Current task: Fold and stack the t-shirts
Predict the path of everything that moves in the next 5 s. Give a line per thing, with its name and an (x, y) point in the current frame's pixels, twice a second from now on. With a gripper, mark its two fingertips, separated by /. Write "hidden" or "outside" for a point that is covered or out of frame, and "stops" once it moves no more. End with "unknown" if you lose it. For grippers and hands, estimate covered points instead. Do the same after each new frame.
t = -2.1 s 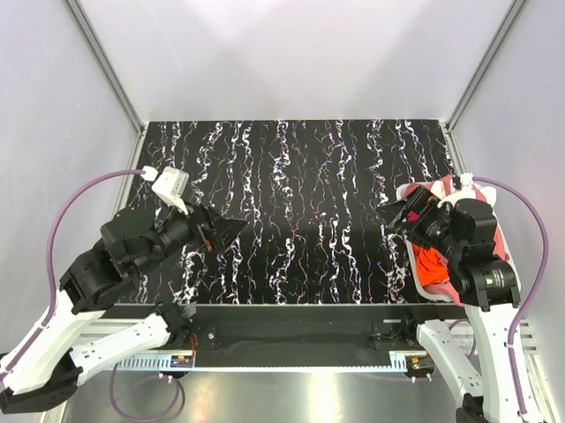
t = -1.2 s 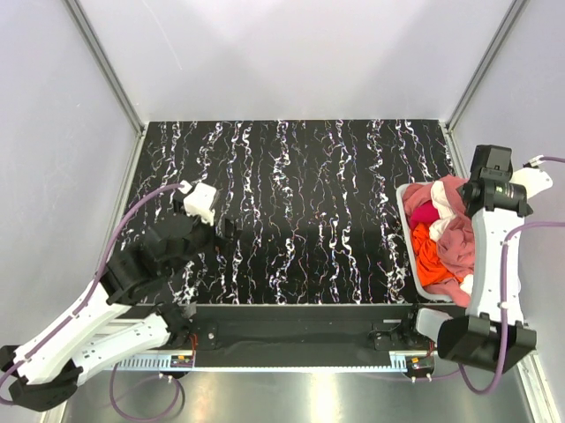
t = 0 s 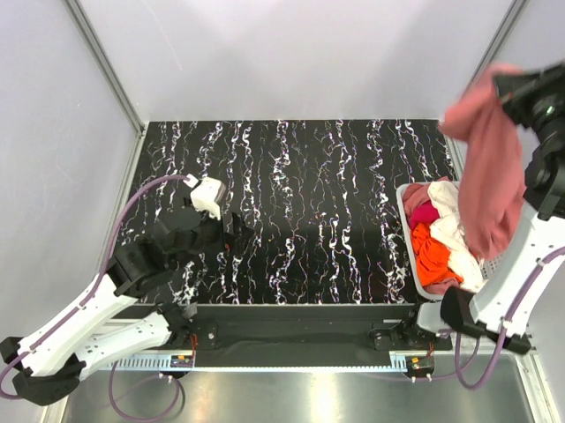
salmon pink t-shirt: (487, 162) (347, 146) (297, 210) (297, 211) (295, 203) (288, 200) (283, 199) stops
robot's left gripper: (223, 219)/(254, 230) (214, 218)/(245, 225) (203, 225)/(236, 224) (242, 235)/(269, 235) (261, 209)/(262, 209) (242, 175)/(243, 175) (229, 197)/(229, 197) (222, 198)/(223, 198) (223, 198)/(223, 198) (223, 198)/(224, 198) (227, 191)/(228, 191)
robot's right gripper: (497, 77)/(497, 77) (364, 65)/(364, 65) (295, 196)/(310, 202) (344, 229)/(361, 236) (352, 226)/(352, 226) (335, 192)/(348, 194) (334, 223)/(339, 224) (324, 212)/(334, 213) (328, 201)/(334, 201) (328, 208)/(334, 207) (338, 194)/(338, 194)

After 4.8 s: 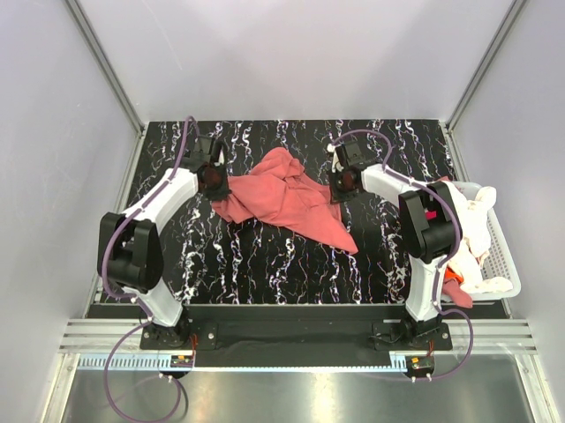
salmon pink t-shirt: (283, 199) (283, 191) (270, 196) (267, 195) (278, 165) (291, 191) (293, 203) stops
robot's left gripper: (226, 198)/(226, 198) (230, 155)/(231, 155) (197, 197)/(198, 197) (203, 196)/(203, 196) (213, 139)/(213, 139) (198, 215)/(213, 210) (227, 200)/(241, 196) (230, 210)/(244, 206) (229, 210)/(244, 206) stops
robot's right gripper: (332, 203)/(332, 203) (348, 144)/(348, 144) (329, 223)/(341, 225) (320, 226)/(326, 227) (342, 148)/(342, 148) (346, 240)/(355, 238) (347, 218)/(356, 218) (340, 221)/(347, 221) (336, 219)/(342, 218) (339, 217)/(339, 217) (322, 223)/(322, 223)

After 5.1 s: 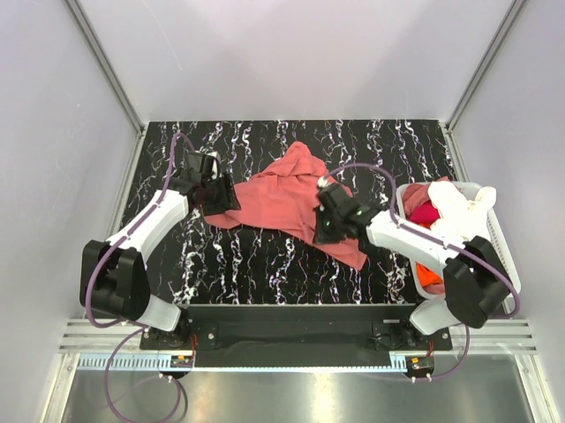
salmon pink t-shirt: (293, 204) (296, 218) (296, 221) (296, 221) (294, 216) (291, 208) (290, 204) stops
robot's left gripper: (224, 211)/(239, 207) (224, 213)/(239, 209) (242, 217)/(258, 215) (277, 216)/(290, 213) (281, 199)/(294, 195) (268, 183)/(281, 178) (260, 164)/(274, 159) (252, 188)/(267, 184) (244, 185)/(260, 182) stops
robot's right gripper: (315, 242)/(315, 242) (294, 286)/(300, 285) (345, 286)/(350, 290) (360, 242)/(364, 246) (352, 230)/(357, 234) (346, 198)/(351, 201) (363, 245)/(369, 252) (358, 262)/(364, 271) (359, 255)/(365, 263) stops

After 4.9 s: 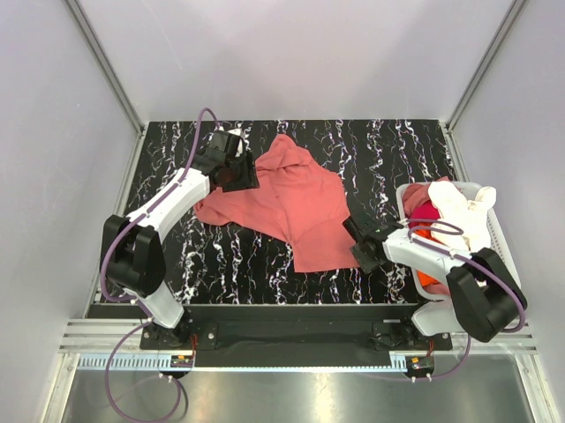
salmon pink t-shirt: (290, 204) (289, 204) (289, 204) (289, 204) (288, 203) (278, 166) (261, 100) (286, 201) (286, 213) stops
robot's left gripper: (243, 188)/(258, 185) (241, 184)/(256, 182) (258, 178)/(270, 179) (256, 178)/(270, 182) (259, 177)/(271, 180) (265, 148)/(265, 148) (160, 69)/(160, 69) (208, 252)/(218, 248) (212, 230)/(228, 228) (235, 235)/(246, 237) (234, 246)/(244, 250)
robot's right gripper: (357, 258)/(362, 266) (357, 259)/(357, 259) (355, 249)/(355, 249) (355, 248)/(355, 248) (352, 244)/(352, 244) (363, 192)/(363, 192) (387, 97)/(387, 97) (374, 222)/(374, 222) (367, 227)/(367, 227) (363, 225)/(363, 225) (362, 228)/(362, 228)

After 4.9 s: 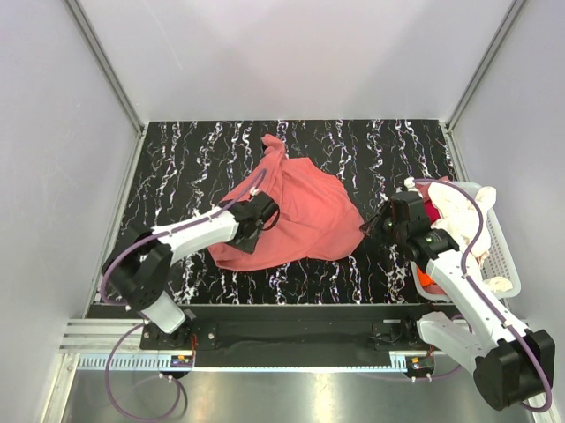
salmon pink t-shirt: (286, 213) (286, 214) (286, 214) (287, 213) (290, 210) (291, 232) (292, 261) (277, 175) (275, 146) (278, 214) (283, 253)
robot's left gripper: (234, 245)/(244, 249) (234, 254)/(243, 259) (234, 255)/(239, 257) (235, 253)/(238, 254) (237, 222)/(237, 222) (137, 162)/(137, 162) (144, 164)/(144, 164) (162, 91)/(162, 91) (91, 109)/(91, 109) (22, 164)/(22, 164) (153, 122)/(153, 122)
robot's right gripper: (362, 228)/(362, 228) (362, 228)/(362, 228) (362, 228)/(362, 228) (362, 228)/(362, 228) (367, 226)/(367, 226) (416, 177)/(416, 177) (437, 169)/(437, 169) (385, 71)/(385, 71) (468, 88)/(468, 88) (531, 137)/(531, 137) (395, 71)/(395, 71)

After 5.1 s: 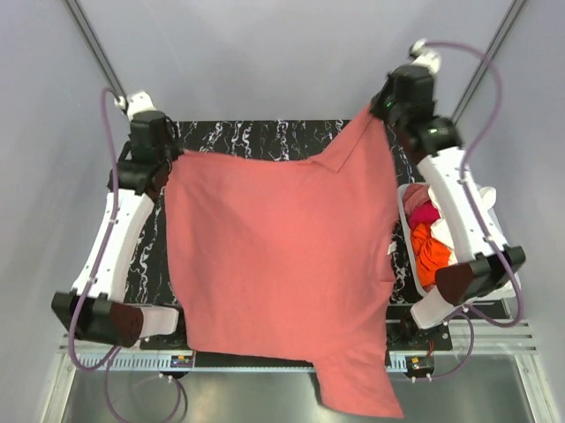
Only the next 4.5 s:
salmon pink t-shirt: (284, 259) (269, 213) (271, 210) (270, 216) (270, 221) stops
robot's left gripper: (165, 143)/(165, 143) (173, 148)/(173, 148) (176, 138)/(176, 138) (174, 162)/(174, 162) (172, 179)/(172, 179) (169, 186)/(169, 186) (167, 193)/(168, 192) (162, 186)/(170, 180) (183, 197)/(190, 191) (180, 198)/(188, 192)
robot's right gripper: (375, 99)/(375, 99) (354, 118)/(354, 118) (354, 112)/(354, 112) (361, 144)/(361, 144) (359, 177)/(359, 177) (359, 173)/(359, 173) (356, 186)/(356, 186) (351, 191)/(351, 191) (353, 202)/(353, 202) (355, 219)/(357, 221)

